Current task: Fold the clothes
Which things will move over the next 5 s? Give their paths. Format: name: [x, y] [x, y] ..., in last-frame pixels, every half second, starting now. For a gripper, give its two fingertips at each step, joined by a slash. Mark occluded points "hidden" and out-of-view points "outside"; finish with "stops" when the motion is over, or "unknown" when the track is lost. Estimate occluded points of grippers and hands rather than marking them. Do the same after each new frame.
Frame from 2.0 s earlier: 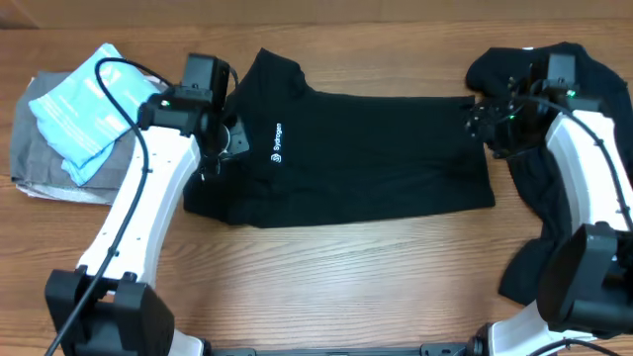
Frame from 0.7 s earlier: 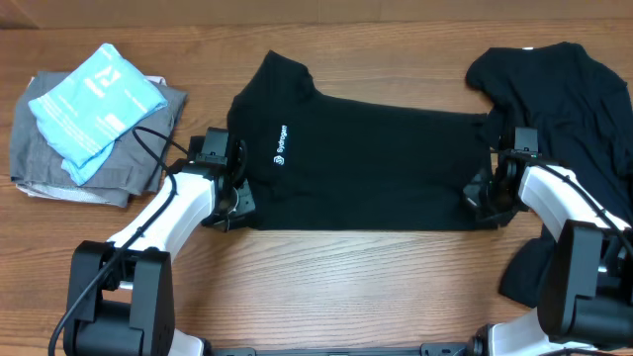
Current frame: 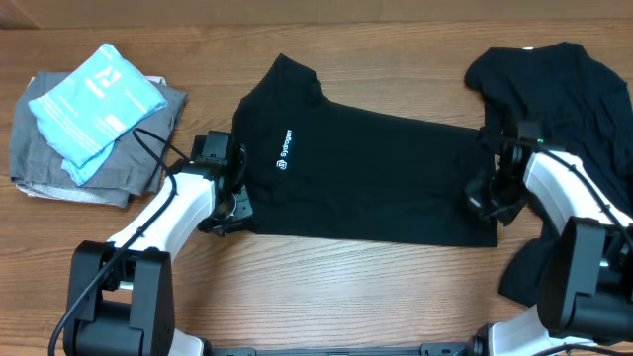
robot's left gripper: [230, 218]/[230, 218] [230, 217]/[230, 217] [229, 170]/[230, 170] [145, 149]/[185, 119] [118, 165]/[159, 128] stops
robot's right gripper: [467, 211]/[471, 214] [467, 175]/[477, 183] [459, 130]/[478, 138] [336, 173]/[354, 166] [279, 213]/[296, 199] [269, 218]/[282, 198] [273, 209]/[285, 184] [271, 215]/[280, 194] [283, 202]/[288, 194] [287, 195]/[288, 193] [302, 172]/[312, 163]

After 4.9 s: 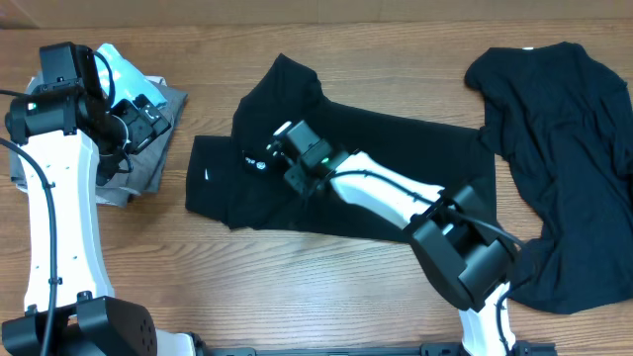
robot's right gripper: [302, 174]/[309, 167] [289, 163]/[302, 155] [291, 172]/[299, 168] [279, 187]/[279, 187] [261, 198]/[261, 198] [266, 191]/[266, 191] [269, 184]/[269, 184] [273, 179]/[274, 179] [283, 166]/[285, 165] [293, 155]/[304, 152] [368, 106]/[390, 109]

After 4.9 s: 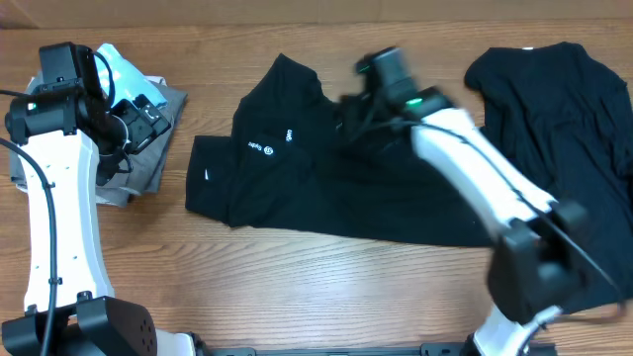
crumpled dark navy garment: [568, 170] [568, 170] [568, 170] [578, 178] stops
robot's right gripper: [340, 118]/[363, 118] [472, 123]/[472, 123] [499, 144]/[500, 144] [544, 139]/[558, 153] [556, 90]/[582, 117] [474, 112]/[505, 131] [456, 129]/[482, 150] [459, 124]/[487, 148] [460, 127]/[489, 149] [464, 126]/[489, 147] [472, 135]/[485, 147]

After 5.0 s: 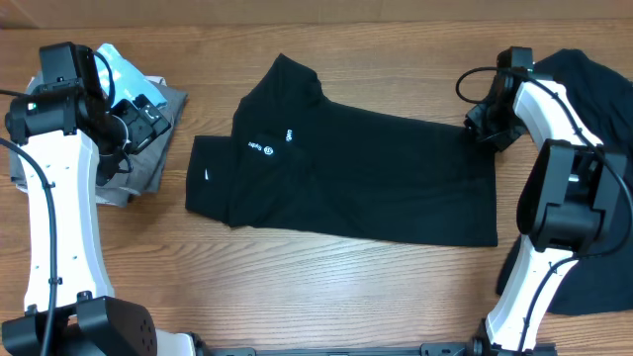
robot's left gripper: [118, 165]/[159, 128] [118, 165]/[159, 128] [116, 149]/[155, 111] [207, 77]/[252, 60] [262, 71]/[304, 71] [256, 66]/[291, 65] [265, 73]/[281, 74] [261, 85]/[272, 86] [247, 77]/[278, 80] [255, 65]/[284, 66] [265, 70]/[284, 71]

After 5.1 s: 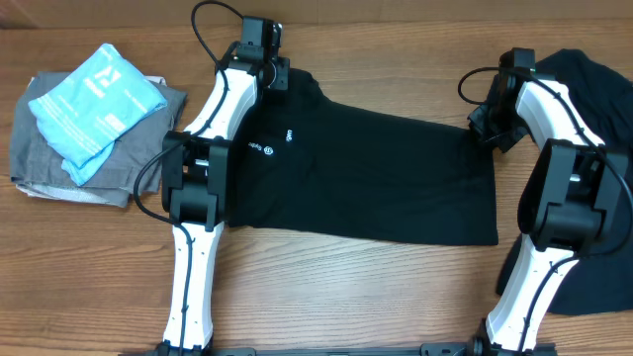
black T-shirt with white logo: [338, 168] [340, 169] [342, 173] [342, 182] [342, 189] [339, 193] stops
robot's left gripper: [270, 70]/[281, 71] [272, 81]/[272, 81] [253, 85]/[253, 85] [250, 118]/[250, 118] [244, 143]/[244, 143] [236, 172]/[236, 172] [229, 203]/[229, 203] [207, 208]/[245, 208] [253, 160]/[258, 160] [269, 181]/[270, 181] [267, 180]/[267, 180]
robot's right gripper: [478, 141]/[482, 145] [475, 137]/[475, 137] [471, 147]/[471, 147] [478, 150]/[478, 150] [483, 163]/[483, 163] [482, 202]/[482, 203] [479, 225]/[479, 225] [472, 215]/[499, 228] [462, 188]/[462, 188] [423, 212]/[423, 212] [421, 231]/[421, 231]

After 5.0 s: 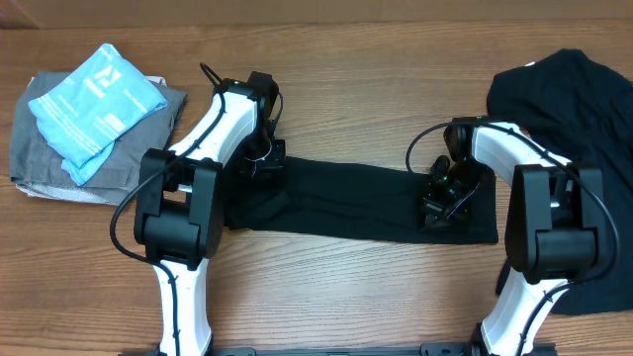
robot's left gripper: [267, 180]/[267, 180] [280, 145]/[281, 145] [334, 178]/[334, 178] [324, 204]/[324, 204] [326, 216]/[326, 216] [319, 185]/[322, 186] [273, 160]/[278, 159] [268, 167]/[276, 167] [257, 166]/[266, 165] [217, 162]/[232, 157] [204, 165]/[229, 155]
robot's right gripper: [421, 231]/[421, 231] [433, 202]/[434, 203] [451, 198]/[452, 199] [452, 199]/[454, 199] [454, 199]/[455, 200] [463, 196]/[483, 204] [463, 189]/[487, 199] [466, 205]/[497, 223] [474, 203]/[499, 219] [474, 204]/[498, 217] [469, 205]/[480, 209]

